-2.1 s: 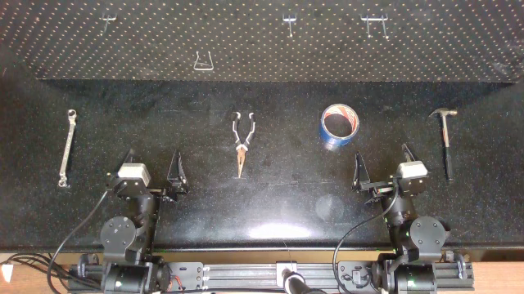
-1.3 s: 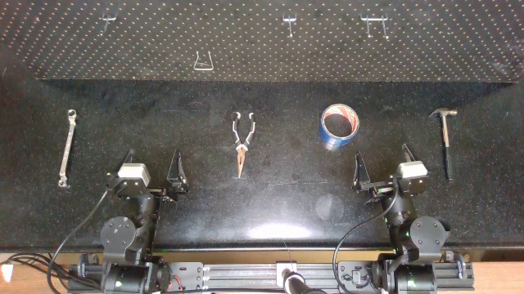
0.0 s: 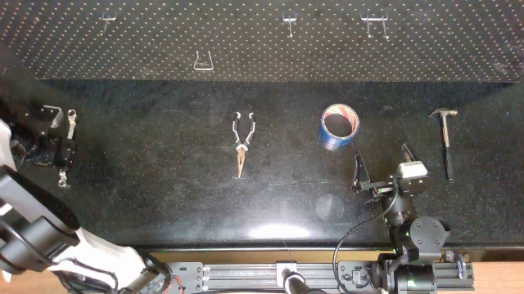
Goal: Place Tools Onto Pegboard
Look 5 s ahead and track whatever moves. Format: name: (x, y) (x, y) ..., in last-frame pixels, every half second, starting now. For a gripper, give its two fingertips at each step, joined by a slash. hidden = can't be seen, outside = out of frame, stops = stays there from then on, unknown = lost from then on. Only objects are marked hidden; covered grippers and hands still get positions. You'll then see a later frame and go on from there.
silver ring wrench: (67, 148) (67, 148) (56, 144) (46, 140) (80, 115) (115, 90) (123, 79) (124, 72) (111, 75) (112, 70) (124, 49)
left gripper: (55, 147)/(79, 148) (65, 145)/(73, 146) (54, 140)/(62, 141) (43, 136)/(51, 136) (78, 113)/(85, 112) (112, 90)/(119, 89) (120, 79)/(127, 78) (121, 71)/(129, 70) (107, 74)/(115, 73) (108, 69)/(115, 69) (122, 51)/(131, 50)

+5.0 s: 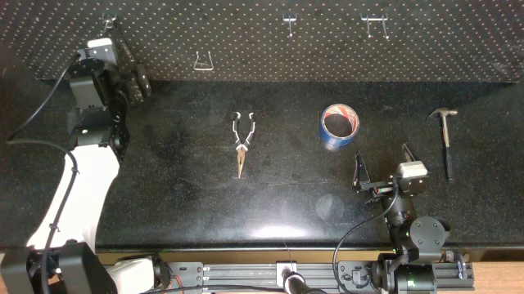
left gripper: (122, 51)/(131, 50) (171, 88)/(190, 87) (220, 126)/(249, 123) (230, 129)/(258, 129) (231, 130)/(258, 130) (232, 131)/(256, 130) (233, 131)/(254, 130) (234, 131)/(253, 130) (221, 110)/(239, 110) (186, 60)/(207, 59) (185, 41)/(206, 41)

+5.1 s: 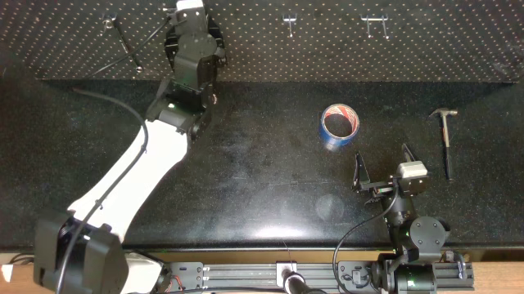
blue tape roll: (338, 125) (338, 125) (338, 125) (338, 125) (338, 125) (338, 125) (338, 125) (338, 125) (341, 100) (334, 76) (294, 56)
left gripper: (187, 39)/(207, 38) (192, 53)/(211, 53) (178, 53)/(228, 56) (127, 140)/(174, 142) (144, 145)/(188, 150) (154, 149)/(196, 155) stops
right gripper: (358, 152)/(404, 144) (358, 152)/(404, 144) (358, 152)/(404, 144) (358, 152)/(404, 144) (358, 151)/(405, 143) (349, 138)/(395, 132) (323, 109)/(370, 106) (315, 121)/(356, 116) (320, 95)/(362, 91) (314, 70)/(356, 67) (273, 49)/(314, 42)

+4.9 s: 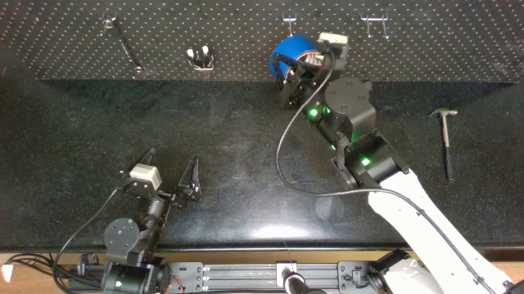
blue tape roll: (296, 62) (286, 33) (284, 21) (283, 20) (282, 27) (281, 35) (291, 35) stops
right gripper: (274, 55)/(316, 47) (266, 24)/(305, 20) (264, 14)/(301, 11) (264, 12)/(300, 9) (263, 13)/(302, 12) (265, 23)/(305, 16) (277, 35)/(318, 28) (368, 107)/(407, 106) (426, 138)/(457, 143) (433, 142)/(454, 145) (440, 145)/(450, 146)

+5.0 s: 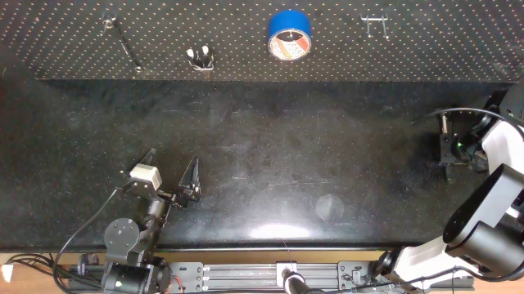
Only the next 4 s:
claw hammer: (445, 141) (445, 141) (440, 140) (403, 94) (373, 55) (372, 46) (371, 41) stops
right gripper: (440, 145)/(450, 146) (440, 145)/(449, 145) (436, 143)/(444, 144) (398, 98)/(406, 99) (368, 71)/(380, 71) (365, 115)/(398, 111) (363, 145)/(408, 138) (362, 151)/(406, 144) (362, 151)/(406, 144)

